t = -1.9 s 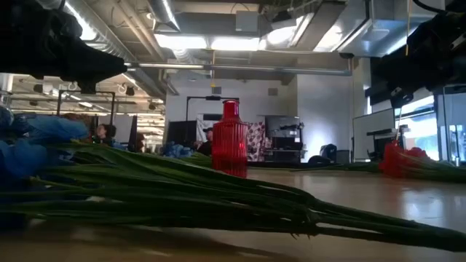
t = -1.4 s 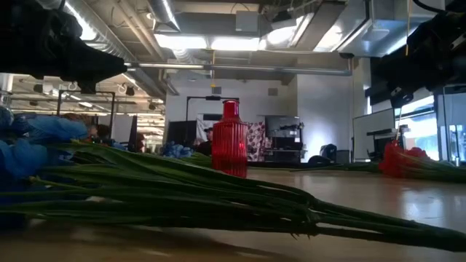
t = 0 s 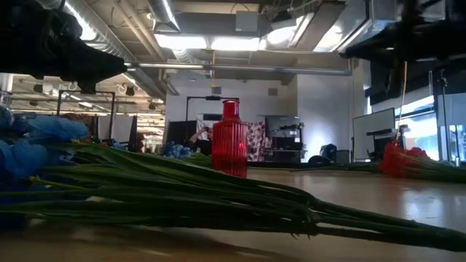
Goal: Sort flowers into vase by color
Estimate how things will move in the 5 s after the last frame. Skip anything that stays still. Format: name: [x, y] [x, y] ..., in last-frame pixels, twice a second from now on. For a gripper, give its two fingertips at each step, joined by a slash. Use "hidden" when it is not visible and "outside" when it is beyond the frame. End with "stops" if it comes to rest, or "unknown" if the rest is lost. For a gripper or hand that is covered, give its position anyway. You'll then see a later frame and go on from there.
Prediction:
red flower bunch: [421, 164] [421, 164] [421, 164] [414, 165] [323, 99] [255, 21] [236, 14] [225, 24] [219, 35] [223, 46] [218, 47]
robot's left gripper: [127, 69]/[124, 64] [127, 69]/[124, 64] [124, 40]/[120, 28] [115, 5]/outside outside outside outside outside outside outside outside
robot's right gripper: [338, 57]/[338, 58] [367, 104]/[373, 105] [399, 158]/[416, 153] [404, 178]/[410, 176] [302, 102]/[302, 103] outside outside outside [210, 27]/[217, 33] outside/[266, 14] [309, 104]/[332, 105]

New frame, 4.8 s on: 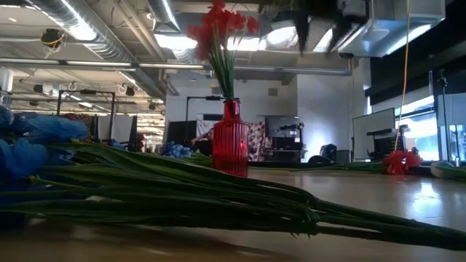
red ribbed glass vase: [230, 139] [230, 139] [230, 139] [230, 139] [230, 139] [230, 139] [230, 139] [232, 139] [237, 140] stops
red flower bunch: [222, 47] [212, 49] [212, 49] [212, 49] [212, 49] [212, 49] [212, 49] [213, 48] [217, 45] stops
red flower bunch: [376, 165] [376, 165] [377, 163] [369, 154] [338, 127] [302, 85] [267, 43] [244, 21] [240, 27] [242, 31] [249, 33]
robot's left gripper: outside outside outside outside outside outside outside outside outside [115, 33]/[120, 29] [103, 80]/[112, 76]
robot's right gripper: [302, 62]/[325, 64] [332, 145]/[354, 146] [345, 168]/[364, 171] [353, 170]/[359, 171] [314, 116]/[315, 116] [270, 5]/[270, 6] outside [233, 9]/[234, 10] [227, 32]/[227, 32] [224, 36]/[227, 44] [250, 45]/[256, 60]

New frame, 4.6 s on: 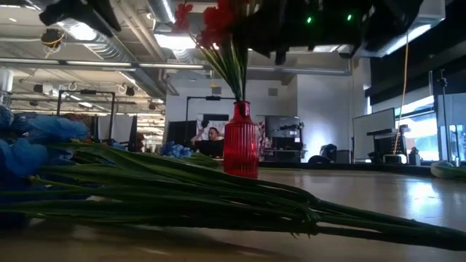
red flower bunch: [242, 32] [251, 34] [259, 36] stops
red flower bunch: [87, 153] [87, 153] [87, 153] [87, 153] [87, 153] [87, 153] [89, 153] [104, 149] [120, 142] hidden hidden
robot's left gripper: [113, 39]/[119, 34] [105, 83]/[113, 80] [102, 96]/[112, 93] [87, 139]/[99, 137] [79, 154]/[91, 153] [92, 161]/[103, 158] [100, 156]/[111, 153] [113, 166]/[120, 163] [158, 92]/[158, 91] outside outside
robot's right gripper: [226, 32]/[231, 42] [250, 50]/[257, 64] [264, 57]/[271, 72] [301, 34]/[308, 54] [313, 14]/[321, 38] [318, 4]/[327, 30] [313, 10]/[324, 31] [312, 8]/[326, 32] outside/[326, 22] outside outside

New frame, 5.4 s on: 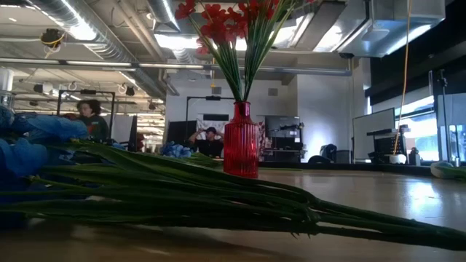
red ribbed glass vase: [241, 140] [241, 140] [241, 140] [241, 140] [240, 140] [239, 140] [238, 139] [236, 139] [230, 139] stops
red flower bunch: hidden hidden [254, 6] [255, 9] [254, 15] [248, 24] [244, 31] [240, 34] [235, 38] stops
robot's left gripper: outside outside outside [256, 4]/[256, 4] [257, 1]/[257, 1] [246, 32]/[247, 32] [246, 64]/[251, 60] [228, 49]/[234, 36] outside outside outside
robot's right gripper: outside outside outside outside outside outside outside outside [359, 44]/[385, 54] [406, 133]/[437, 126] [431, 158]/[449, 149]

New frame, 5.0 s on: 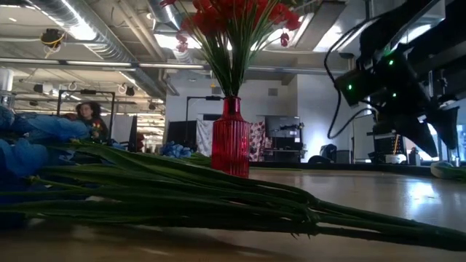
white flower with green stem: [450, 171] [448, 173] [446, 175] [411, 163] [379, 13] hidden hidden hidden hidden hidden hidden
robot's right gripper: [431, 158]/[449, 149] [442, 172]/[455, 164] [424, 180]/[437, 179] [380, 156]/[383, 157] [348, 17]/[349, 21] outside outside outside outside outside outside

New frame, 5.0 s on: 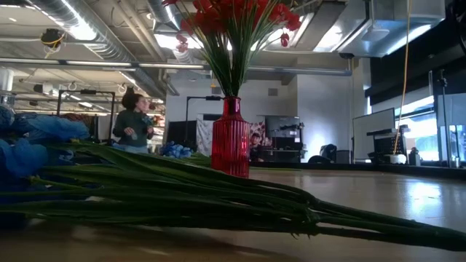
robot's left gripper: outside outside outside outside outside outside outside outside [48, 114]/[69, 99] outside outside/[15, 161]

